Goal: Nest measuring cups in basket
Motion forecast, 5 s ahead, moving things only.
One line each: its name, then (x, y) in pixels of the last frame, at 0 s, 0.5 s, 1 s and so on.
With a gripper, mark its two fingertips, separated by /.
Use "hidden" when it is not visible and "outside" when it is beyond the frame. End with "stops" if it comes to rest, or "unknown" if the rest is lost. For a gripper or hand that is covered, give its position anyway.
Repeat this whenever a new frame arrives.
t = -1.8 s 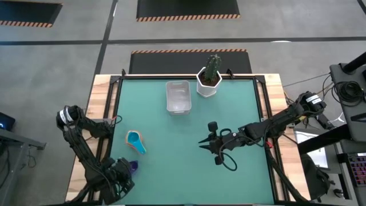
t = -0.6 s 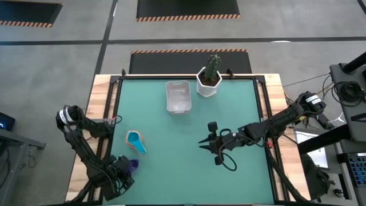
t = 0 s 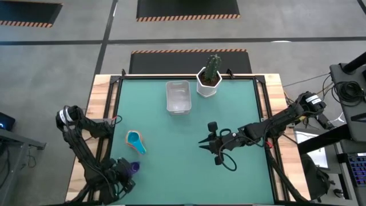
purple measuring cup: (132, 170) (135, 161) (132, 142) (132, 142) (133, 142) (133, 142) (133, 142) (133, 142) (135, 142) (136, 142) hidden
robot's left gripper: (127, 173)/(131, 177) (132, 165)/(137, 168) (128, 146)/(134, 148) (127, 148)/(133, 149) (126, 147)/(132, 148) (127, 147)/(135, 149) (129, 148)/(137, 150) (126, 155)/(128, 158) (128, 156)/(128, 156) (141, 150)/(141, 150) (148, 140)/(148, 140)

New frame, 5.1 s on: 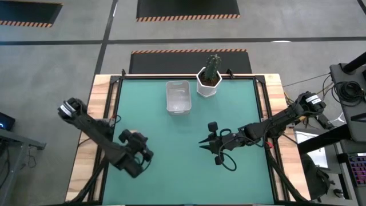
robot's left gripper: (147, 139)/(147, 139) (144, 142)/(144, 142) (147, 144)/(147, 144) (151, 147)/(151, 147) (149, 151)/(149, 151) (135, 150)/(136, 154) (132, 143)/(132, 155) (132, 138)/(131, 148) (132, 139)/(131, 145) (134, 142)/(134, 145) (138, 141)/(139, 144)

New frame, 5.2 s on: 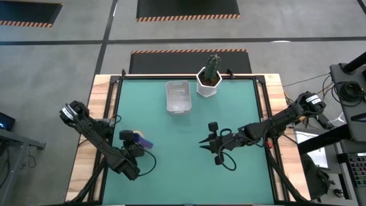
yellow measuring cup: (139, 140) (139, 139) (140, 132) stops
orange measuring cup: (138, 139) (137, 138) (139, 128) stops
robot's left gripper: (136, 142)/(136, 146) (134, 143)/(135, 145) (135, 144)/(135, 145) (135, 141)/(135, 142) (134, 138)/(135, 141) (133, 145)/(134, 148) (132, 142)/(132, 143) (138, 132)/(139, 134) (137, 122)/(138, 125) stops
robot's right gripper: (199, 147)/(198, 144) (199, 147)/(198, 144) (199, 147)/(198, 144) (199, 147)/(199, 144) (199, 147)/(199, 144) (199, 147)/(199, 144) (194, 129)/(194, 127) (177, 119)/(177, 114) (155, 125)/(156, 117) (144, 133)/(144, 124) (143, 137)/(144, 129)

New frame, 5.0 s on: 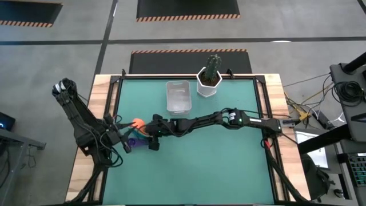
purple measuring cup: (139, 142) (139, 143) (138, 145) (137, 149) (136, 149) (136, 149) hidden hidden hidden hidden hidden
blue measuring cup: (140, 134) (140, 135) (141, 137) (151, 143) (155, 138) stops
yellow measuring cup: (140, 132) (141, 132) (142, 133) (151, 139) (156, 134) stops
orange measuring cup: (139, 127) (140, 128) (141, 130) (151, 136) (154, 131) stops
robot's left gripper: (136, 123)/(138, 125) (136, 123)/(137, 125) (136, 122)/(137, 124) (135, 122)/(136, 123) (135, 122)/(136, 124) (136, 124)/(137, 125) (140, 132)/(141, 134) (145, 136)/(147, 140) (149, 132)/(151, 141) (147, 128)/(149, 134) (148, 125)/(151, 131)
robot's right gripper: (143, 137)/(144, 129) (144, 137)/(144, 135) (145, 137)/(145, 135) (159, 144)/(159, 143) (161, 137)/(161, 135) (162, 135)/(163, 131) (170, 144)/(170, 140) (175, 150)/(174, 146) (184, 147)/(183, 143) stops

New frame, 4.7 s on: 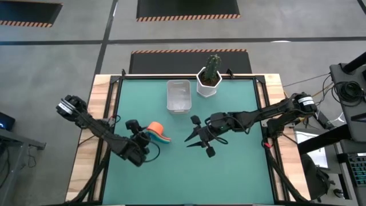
orange measuring cup: (157, 130) (157, 130) (160, 133) (159, 135) (156, 137) (154, 137) (153, 136) stops
robot's left gripper: (147, 127)/(149, 133) (149, 125)/(151, 130) (151, 128)/(152, 129) (152, 135)/(153, 136) (146, 131)/(147, 132) (145, 130)/(147, 133) (141, 124)/(144, 130) (148, 134)/(150, 139) (138, 154)/(140, 160) (132, 151)/(133, 157) (130, 149)/(132, 154)
robot's right gripper: (186, 146)/(184, 142) (186, 146)/(184, 142) (187, 146)/(185, 142) (188, 147)/(186, 143) (191, 146)/(189, 142) stops

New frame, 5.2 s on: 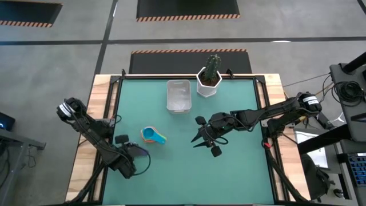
purple measuring cup: (137, 150) (147, 158) (158, 138) (157, 136) (157, 135) (157, 134) hidden (154, 136) stops
robot's left gripper: (131, 150)/(132, 153) (140, 160)/(140, 160) (152, 141)/(152, 141) (150, 137)/(150, 138) (150, 136)/(150, 139) (154, 133)/(155, 137) (161, 127)/(161, 127) (164, 125)/(164, 125) (162, 130)/(162, 130) (163, 133)/(163, 133) (165, 134)/(165, 134)

